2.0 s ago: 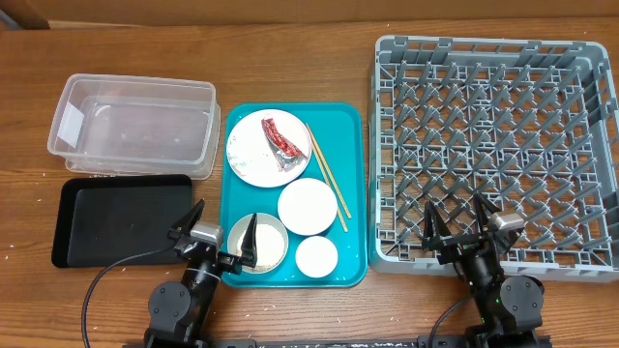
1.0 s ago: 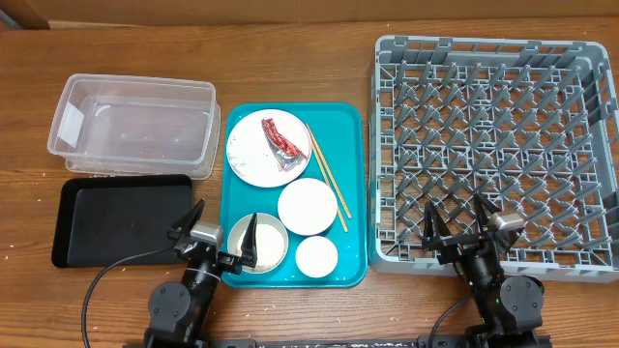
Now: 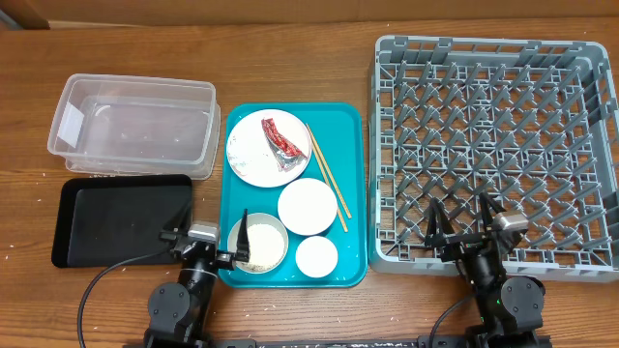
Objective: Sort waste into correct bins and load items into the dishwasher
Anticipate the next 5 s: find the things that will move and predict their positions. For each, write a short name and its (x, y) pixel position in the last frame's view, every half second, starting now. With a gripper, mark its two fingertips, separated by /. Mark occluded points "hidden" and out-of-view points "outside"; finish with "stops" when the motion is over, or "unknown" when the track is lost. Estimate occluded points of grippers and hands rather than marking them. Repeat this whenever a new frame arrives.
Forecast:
white cup: (316, 256) (316, 256) (316, 256) (316, 256) (311, 214) (306, 186) (304, 174) (367, 173) (430, 171) (435, 209) (435, 211)
robot's left gripper: (193, 200)/(244, 210) (203, 195)/(254, 211) (221, 187)/(271, 200) (288, 239)/(320, 247) (294, 256)/(294, 256) (284, 176)/(284, 176) (291, 174)/(291, 174) (289, 181)/(300, 178) (265, 188)/(294, 184) (262, 190)/(293, 185) (253, 189)/(296, 191)
robot's right gripper: (434, 199)/(481, 193) (420, 210)/(460, 190) (432, 168)/(481, 158) (418, 180)/(461, 168) (409, 181)/(452, 174) (339, 185)/(358, 162) (308, 200)/(311, 169) (326, 182)/(329, 162) (425, 181)/(456, 190) (416, 202)/(459, 214) (408, 140)/(457, 155)

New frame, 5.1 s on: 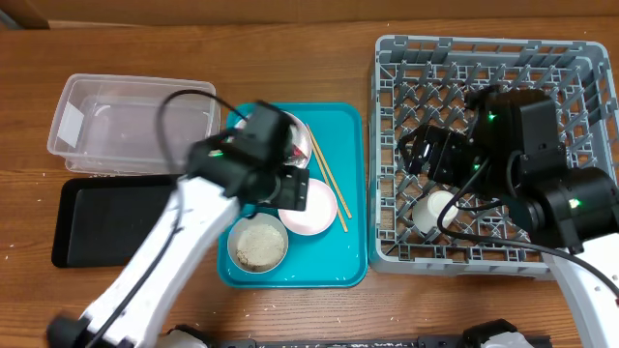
crumpled white napkin: hidden hidden hidden (200, 83) (169, 112) (140, 139) (140, 139) hidden (140, 139) stops
red wrapper: (282, 143) (282, 143) (282, 143) (282, 143) (283, 145) (282, 147) (242, 146) (175, 136) stops
grey bowl: (258, 243) (258, 243) (258, 243) (258, 243) (258, 243) (258, 243) (258, 243) (258, 243) (258, 243) (257, 254) (220, 242)
white rice: (259, 246) (259, 246) (259, 246) (259, 246) (259, 246) (259, 246) (259, 246) (259, 246) (259, 246) (258, 258) (218, 250)
robot's left gripper: (259, 190)/(301, 193) (245, 185)/(286, 183) (243, 168)/(256, 167) (164, 108)/(176, 104) (228, 109)/(268, 107) (272, 153)/(282, 151) (209, 111)/(209, 111) (174, 146)/(208, 136) (270, 223)/(304, 231) (284, 260)/(289, 261) (270, 232)/(270, 232)
robot's right gripper: (400, 146)/(446, 158) (392, 158)/(437, 167) (391, 158)/(436, 167) (391, 157)/(436, 166) (391, 158)/(436, 167) stops

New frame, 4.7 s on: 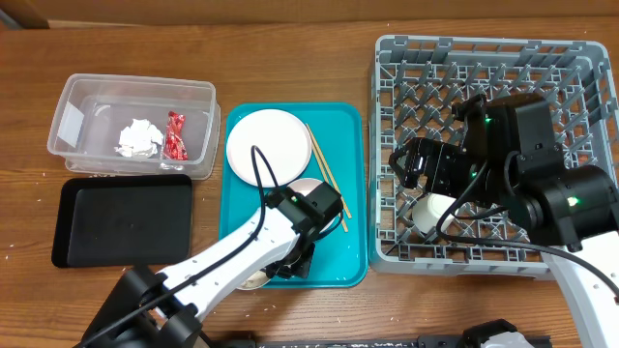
grey bowl: (248, 260) (202, 230) (184, 208) (174, 199) (167, 196) (165, 195) hidden hidden hidden hidden (253, 230)
white rice: (249, 266) (198, 239) (176, 225) (167, 227) (161, 229) (161, 227) (161, 226) (161, 226) (161, 225) hidden hidden
robot's left gripper: (276, 270)/(277, 270) (235, 217)/(235, 217) (186, 197)/(186, 196) (165, 186)/(165, 186) (159, 186)/(159, 186) (157, 186)/(157, 186) (171, 193)/(171, 193) (258, 228)/(258, 228) (265, 239)/(280, 239) (227, 218)/(256, 214) (184, 204)/(246, 201)
robot's right gripper: (391, 162)/(438, 171) (391, 162)/(438, 172) (391, 162)/(438, 172) (392, 163)/(438, 173) (392, 164)/(438, 174) (392, 164)/(438, 174) (391, 162)/(438, 172) (391, 158)/(437, 167) (388, 159)/(435, 167) (356, 169)/(400, 169) (401, 131)/(453, 138)

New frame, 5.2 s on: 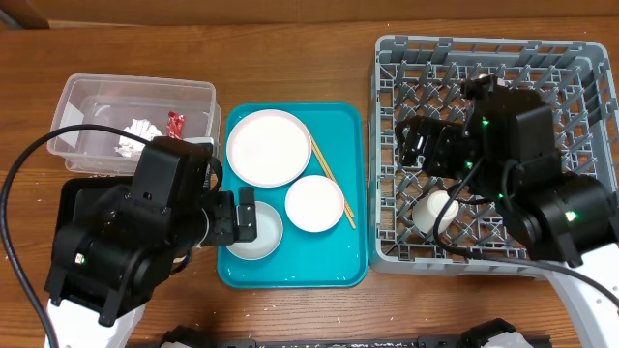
pale pink bowl: (314, 203) (314, 203) (314, 203) (314, 203) (314, 203) (314, 203) (314, 203) (315, 201) (322, 187) (427, 110) (496, 111)
robot's left gripper: (192, 207)/(253, 205) (198, 176)/(258, 176) (184, 171)/(243, 187) (187, 198)/(240, 209) stops
robot's right gripper: (398, 129)/(450, 137) (396, 129)/(447, 137) (396, 129)/(448, 137) (396, 129)/(448, 137) (396, 129)/(448, 137) (380, 132)/(426, 137) (321, 194)/(345, 194) (338, 199)/(349, 200) (351, 197)/(351, 197) (460, 121)/(461, 122) (535, 129)/(535, 129)

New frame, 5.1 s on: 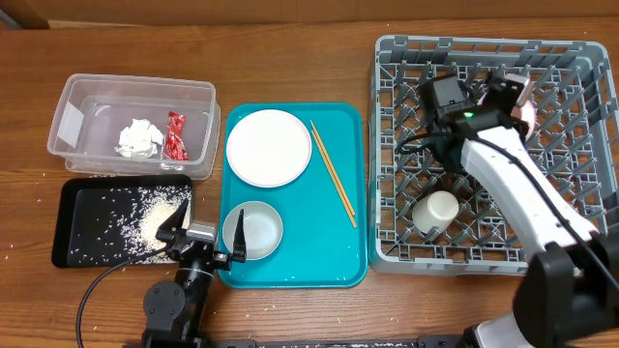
grey bowl: (253, 230) (253, 230) (253, 230) (253, 230) (253, 230) (263, 230) (275, 229) hidden (562, 132) (534, 136) (522, 142)
pale pink bowl: (507, 116) (484, 130) (470, 147) hidden (451, 162) stops
robot's right gripper: (526, 133)/(526, 133) (501, 149)/(501, 149) (480, 160)/(490, 161) (403, 149)/(425, 151) (314, 181)/(328, 179) (280, 235)/(290, 232) (333, 202)/(333, 202) (560, 128)/(560, 128) (578, 151)/(578, 151) (542, 147)/(547, 148) (480, 149)/(503, 151)

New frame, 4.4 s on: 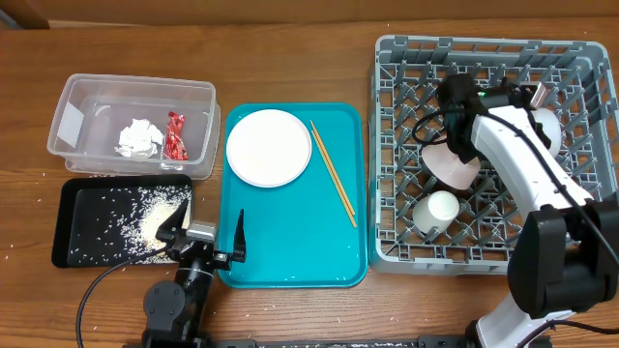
grey bowl: (537, 134) (525, 141) (512, 148) (505, 152) stops
wooden chopstick: (334, 180) (334, 180) (334, 180) (334, 180) (331, 184) (386, 106) (396, 146) stops
wooden chopstick: (333, 168) (333, 168) (333, 168) (333, 168) (338, 165) (341, 163) (341, 163) (351, 136) (362, 108) (374, 103) (389, 132)
robot's right gripper: (545, 147)/(549, 147) (483, 148)/(505, 149) (388, 151)/(409, 150) (331, 194)/(341, 190) (338, 198)/(339, 198) (385, 130)/(386, 130) (343, 153)/(362, 148) (333, 176)/(350, 170) (339, 184)/(339, 184) (391, 131)/(391, 131) (329, 139)/(350, 137)

